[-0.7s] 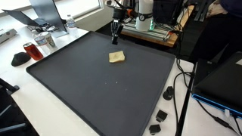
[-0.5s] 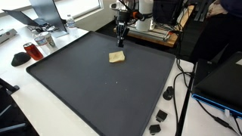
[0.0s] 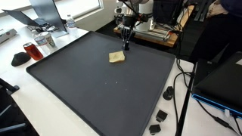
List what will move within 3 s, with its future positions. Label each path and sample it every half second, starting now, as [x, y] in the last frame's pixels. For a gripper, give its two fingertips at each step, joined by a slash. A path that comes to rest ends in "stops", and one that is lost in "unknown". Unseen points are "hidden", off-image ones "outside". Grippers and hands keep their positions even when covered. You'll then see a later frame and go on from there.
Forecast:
gripper: [125, 45]/[127, 46] [125, 46]/[127, 46] [120, 36]/[122, 37] [124, 34]/[126, 35] [125, 37]/[126, 39] [125, 35]/[125, 37] [118, 29]/[118, 31]

